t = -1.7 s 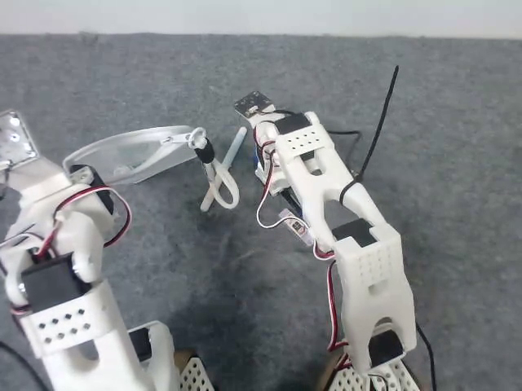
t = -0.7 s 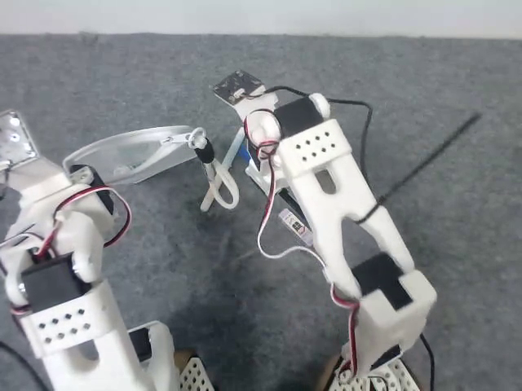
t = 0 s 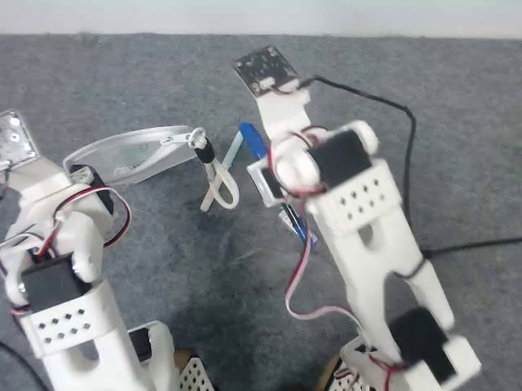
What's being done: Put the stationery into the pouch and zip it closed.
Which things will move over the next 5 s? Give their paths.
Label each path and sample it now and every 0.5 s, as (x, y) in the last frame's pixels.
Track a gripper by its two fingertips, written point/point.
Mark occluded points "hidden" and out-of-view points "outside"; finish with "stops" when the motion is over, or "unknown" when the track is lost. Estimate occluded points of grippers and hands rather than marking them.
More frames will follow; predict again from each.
blue and black marker: (279, 186) (258, 183) (228, 165) (185, 124) (155, 108) (147, 117) (145, 117) (146, 133) (140, 158) (136, 165) (135, 165)
right gripper: (261, 165)/(271, 160) (244, 168)/(255, 164) (216, 156)/(228, 151) (174, 119)/(188, 114) (145, 106)/(160, 100) (137, 118)/(154, 111) (135, 116)/(151, 109) (138, 135)/(151, 126) (137, 155)/(158, 130) (145, 160)/(168, 132) (160, 160)/(184, 134)

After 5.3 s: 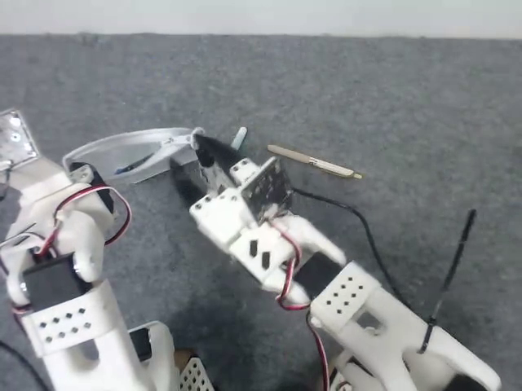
beige pen: (314, 161) hidden hidden hidden hidden hidden hidden hidden (307, 181) (310, 184) (312, 187)
right gripper: (170, 159)/(194, 134) (211, 153)/(236, 131) (241, 155)/(267, 134) (271, 156)/(298, 137) (276, 160)/(300, 141) (275, 162)/(298, 144) (275, 163)/(297, 146) (275, 163)/(294, 149) (279, 161)/(291, 153) (280, 163)/(288, 156) (280, 167)/(287, 159)

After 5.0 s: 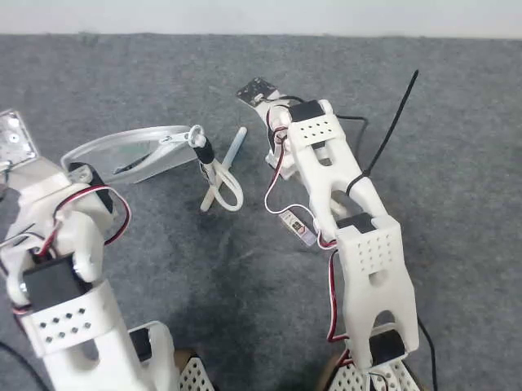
beige pen: (312, 187) (304, 193) (300, 198) (299, 201) (291, 203) (268, 203) (262, 204) (242, 190) (224, 177) (212, 170) (197, 158)
right gripper: (281, 166)/(288, 159) (274, 174)/(281, 166) (266, 175)/(273, 168) (257, 173)/(265, 166) (246, 172)/(254, 164) (229, 171)/(236, 163) (226, 171)/(234, 164) (205, 158)/(217, 149) (187, 150)/(202, 139) (177, 149)/(195, 135) (166, 144)/(185, 129)

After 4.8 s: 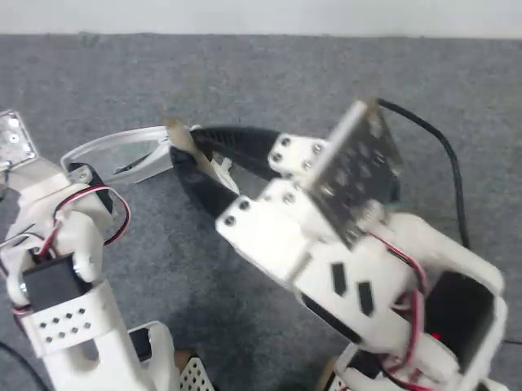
clear zipper pouch: (133, 156) (133, 156) (133, 156) (133, 156) (134, 155) (134, 153) (133, 154) (118, 156) (109, 157) stops
beige pen: (206, 165) (185, 150) (172, 134) (130, 130) (137, 143) (145, 156) hidden hidden hidden hidden hidden
left gripper: (82, 173)/(87, 177) (82, 173)/(87, 177) (82, 173)/(87, 177) (82, 173)/(87, 177) (83, 172)/(88, 176) (84, 172)/(89, 176) (83, 173)/(88, 177) (63, 181)/(68, 185) (50, 187)/(55, 192) (45, 190)/(49, 194) (46, 190)/(51, 194)
right gripper: (171, 148)/(191, 133) (160, 140)/(179, 126) (152, 127)/(173, 113) (110, 121)/(127, 109) (112, 136)/(131, 115) (115, 151)/(135, 122) (129, 145)/(150, 116) (169, 110)/(192, 90) (199, 83)/(225, 71) (216, 81)/(243, 74) (217, 112)/(243, 105)

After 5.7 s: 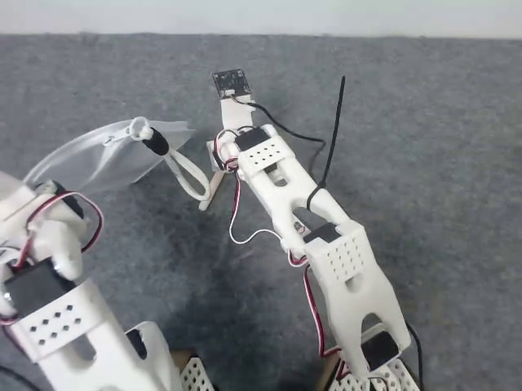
clear zipper pouch: (108, 157) (108, 157) (108, 157) (108, 157) (110, 157) (116, 156) (129, 154) (149, 157) (165, 159) (172, 160) (173, 160)
blue and black marker: hidden hidden hidden hidden hidden hidden (135, 157) (151, 159) (161, 162) (166, 163) (167, 163)
pastel blue and pink pen: (223, 169) (226, 168) (233, 177) (241, 188) (249, 191) (255, 182) (258, 165) (261, 150) (253, 164) (231, 198) (234, 217)
left gripper: (47, 189)/(52, 193) (47, 189)/(52, 193) (47, 189)/(52, 193) (47, 189)/(52, 193) (51, 187)/(56, 191) (59, 182)/(64, 186) (75, 173)/(80, 177) (96, 168)/(101, 172) (114, 166)/(119, 169) (121, 166)/(126, 169) (122, 166)/(127, 169)
right gripper: (219, 155)/(243, 147) (223, 156)/(234, 154) (226, 164)/(235, 162) (230, 173)/(238, 169) (235, 173)/(244, 169) (243, 162)/(251, 158) (247, 143)/(257, 140) (250, 137)/(264, 131) (239, 157)/(258, 147) (213, 195)/(236, 182) (214, 214)/(236, 198)

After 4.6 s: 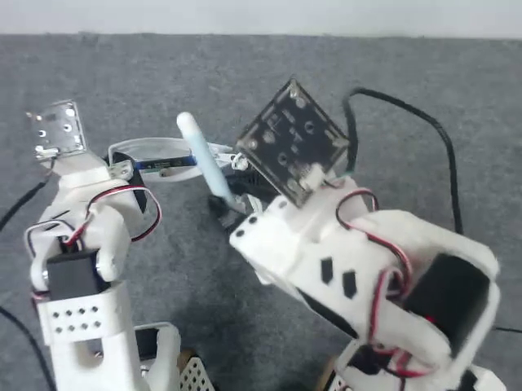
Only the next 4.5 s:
pastel blue and pink pen: (228, 202) (234, 220) (202, 197) (172, 133) (176, 120) (183, 123) (182, 109) (174, 106) (174, 122) (184, 147)
right gripper: (210, 200)/(232, 187) (215, 216)/(236, 200) (182, 193)/(203, 178) (156, 130)/(176, 116) (160, 115)/(178, 105) (166, 115)/(181, 106) (166, 102)/(182, 91) (157, 99)/(172, 88) (160, 116)/(174, 106) (172, 142)/(190, 133)

